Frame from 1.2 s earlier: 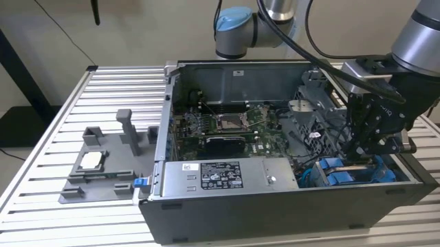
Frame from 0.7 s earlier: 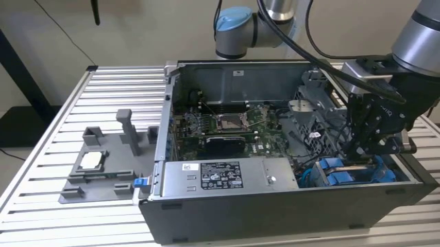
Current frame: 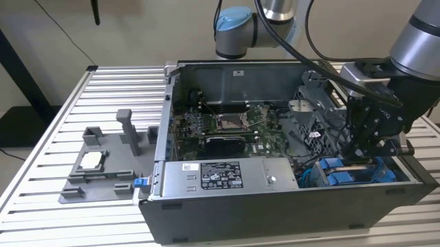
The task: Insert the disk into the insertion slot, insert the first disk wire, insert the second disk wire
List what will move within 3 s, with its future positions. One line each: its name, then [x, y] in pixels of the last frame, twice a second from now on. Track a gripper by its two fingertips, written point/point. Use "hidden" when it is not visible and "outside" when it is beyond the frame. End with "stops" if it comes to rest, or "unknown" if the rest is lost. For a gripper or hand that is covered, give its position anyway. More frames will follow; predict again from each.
gripper: [348, 156]/[350, 159] [348, 156]/[349, 159] [347, 155]/[350, 160] [348, 149]/[354, 158] [354, 141]/[360, 150] [358, 135]/[364, 144] [359, 134]/[366, 143]

